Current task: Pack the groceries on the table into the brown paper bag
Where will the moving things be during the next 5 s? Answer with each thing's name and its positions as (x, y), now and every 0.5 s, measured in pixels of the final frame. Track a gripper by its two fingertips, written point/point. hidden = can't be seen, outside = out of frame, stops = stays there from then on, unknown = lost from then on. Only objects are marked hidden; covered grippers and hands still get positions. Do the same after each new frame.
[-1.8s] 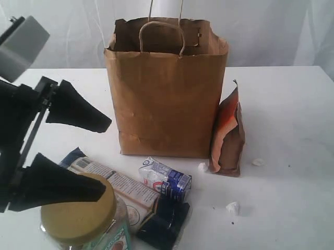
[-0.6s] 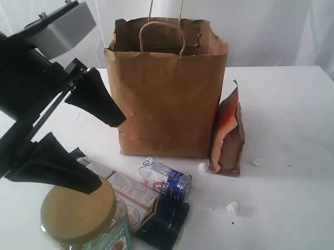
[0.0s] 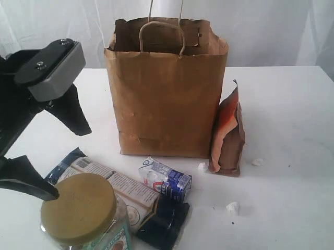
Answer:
clear jar with gold lid: (86, 227) (89, 226) (92, 226) (93, 226) (93, 226) (98, 222) (101, 201) (93, 130) (42, 15) (14, 11) (50, 11)
robot's left gripper: (97, 91)/(86, 151) (105, 124)/(87, 186) (114, 136)/(97, 200) (114, 135)/(99, 197) (114, 135)/(99, 198) (116, 134)/(103, 196) (115, 108)/(108, 177) (69, 34)/(79, 130) outside outside outside

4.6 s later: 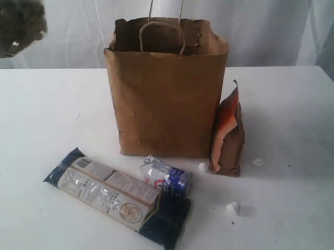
clear jar with gold lid: (10, 13) (56, 11) (102, 9) (143, 11) (148, 28) (148, 41) (148, 54) (150, 63) (151, 68) stops
robot's left gripper: outside outside outside outside outside outside outside outside/(193, 22) (171, 0)/(193, 26) (171, 0)/(193, 26) (172, 3)/(193, 31)

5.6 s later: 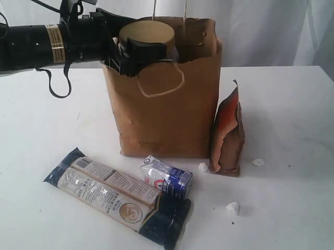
clear jar with gold lid: (150, 71) (151, 74) (154, 76) (158, 77) stops
robot's left gripper: (169, 5)/(192, 30) (170, 14)/(191, 41) (172, 5)/(193, 32) (173, 2)/(194, 28) outside outside outside outside outside outside outside

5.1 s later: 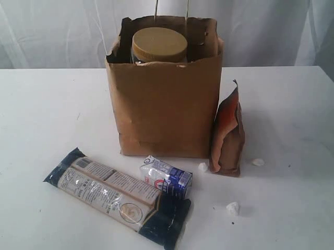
brown pouch with orange label: (228, 133) (228, 133) (228, 133) (228, 133) (229, 133) (232, 133) (234, 134) (235, 134) (234, 134) (234, 131) (238, 126)
robot's right gripper: outside outside (310, 117)/(310, 117) (256, 94)/(261, 92) (220, 99)/(244, 97) (215, 128)/(238, 129) (226, 128)/(249, 124) (225, 124)/(256, 120) (224, 135)/(256, 131) (224, 143)/(252, 140) (230, 137)/(248, 136)

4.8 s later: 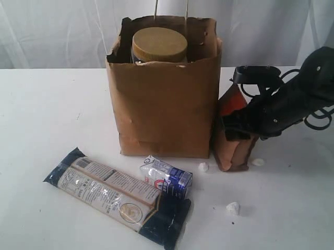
clear jar with gold lid: (160, 77) (160, 77) (160, 77) (160, 77) (160, 77) (160, 77) (159, 77) (154, 74) (147, 74) (143, 73) (142, 72)
brown pouch with orange label: (235, 129) (246, 117) (268, 72) (281, 0) (237, 0) (194, 0) (188, 9) (196, 18) (190, 30) hidden hidden
robot's right gripper: (228, 138)/(247, 136) (241, 123)/(260, 120) (269, 80)/(291, 76) outside outside outside outside (199, 4)/outside (184, 24)/(196, 18) (179, 25)/(202, 17) outside

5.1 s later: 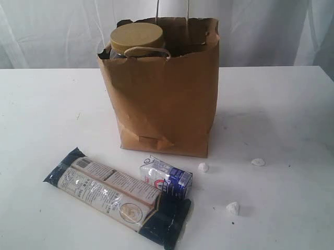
long blue and white pasta packet: (119, 196) (119, 196) (119, 196) (119, 196) (119, 196) (119, 197) (119, 197) (118, 197) (107, 177) (79, 142) (57, 91)
robot's right gripper: outside outside (182, 118)/(182, 118) (114, 194)/(120, 181) (66, 184)/(92, 151) (87, 195)/(109, 165) (93, 203)/(113, 171) (95, 204)/(109, 184) (83, 172)/(95, 157) (59, 140)/(75, 126) (36, 103)/(56, 91)

